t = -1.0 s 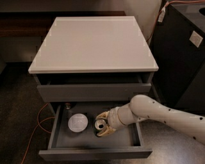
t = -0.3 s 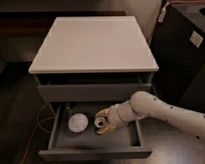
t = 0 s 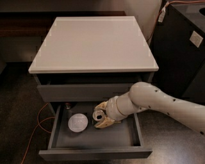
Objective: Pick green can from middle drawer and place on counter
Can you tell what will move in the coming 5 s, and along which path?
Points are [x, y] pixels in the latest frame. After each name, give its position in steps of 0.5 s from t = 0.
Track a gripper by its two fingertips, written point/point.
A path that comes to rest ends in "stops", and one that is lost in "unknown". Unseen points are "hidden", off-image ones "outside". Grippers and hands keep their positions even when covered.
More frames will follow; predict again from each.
green can: [98, 119] [98, 113] [98, 104] [95, 100] [94, 90] [93, 75] [92, 61] [99, 51] [102, 47] stops
robot gripper: [95, 126]/[94, 109] [94, 119]/[94, 102] [94, 111]/[94, 93] [91, 107]/[91, 89] [89, 96]/[89, 78] [88, 81]/[89, 64] [86, 66]/[88, 49] [93, 55]/[94, 40] [97, 50]/[98, 36] stops

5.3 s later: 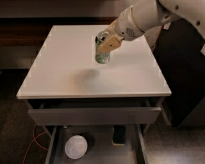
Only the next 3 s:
green can: [102, 47] [102, 48] [101, 49] [101, 53] [103, 58] stops
robot gripper: [97, 50]/[98, 37] [96, 49]/[98, 38] [95, 49]/[97, 40] [96, 52]/[97, 43] [98, 57]/[99, 47] [96, 59]/[98, 48] [95, 59]/[97, 48]

